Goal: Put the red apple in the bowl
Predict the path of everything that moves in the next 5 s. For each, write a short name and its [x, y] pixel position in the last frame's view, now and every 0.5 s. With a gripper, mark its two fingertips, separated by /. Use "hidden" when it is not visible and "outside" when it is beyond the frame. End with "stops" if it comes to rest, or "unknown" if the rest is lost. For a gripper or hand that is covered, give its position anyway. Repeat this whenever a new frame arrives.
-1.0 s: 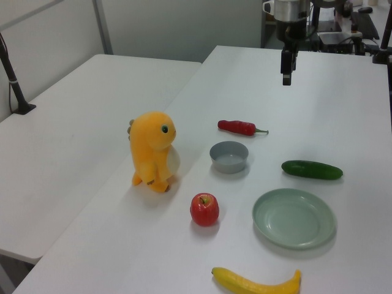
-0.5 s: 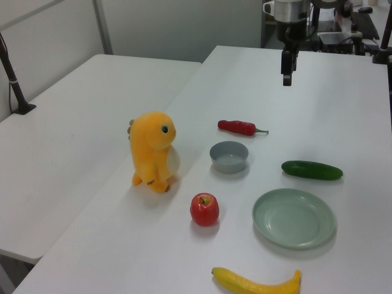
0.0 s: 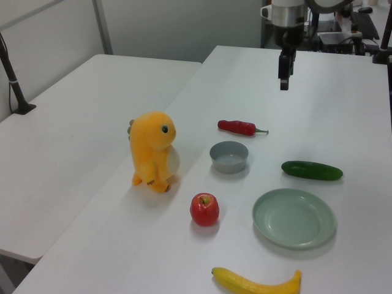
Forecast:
red apple: [205, 209] [205, 209] [205, 209] [205, 209] [205, 209] [205, 209] [203, 207] [200, 200] [205, 165] [220, 132] [231, 134]
gripper: [289, 76]/[284, 90] [262, 112]/[250, 125] [230, 148]/[213, 161] [213, 167]/[197, 184] [208, 178]/[203, 201] [209, 191]/[207, 215] [207, 193]/[206, 217] [204, 197]/[204, 217] [202, 156]/[200, 174] [226, 120]/[222, 135] [233, 121]/[230, 136]

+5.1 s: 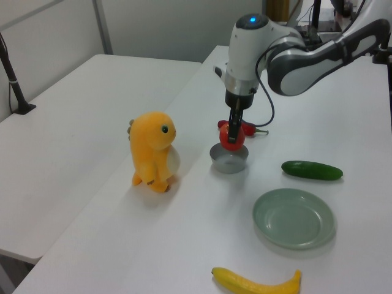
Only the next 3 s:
red apple: [232, 137] [232, 152] stops
gripper: [234, 125]/[231, 141] [233, 133]/[230, 150] [233, 129]/[230, 149] [250, 102]/[243, 120] [291, 61]/[277, 73] [293, 66]/[281, 77] [291, 68]/[281, 80]

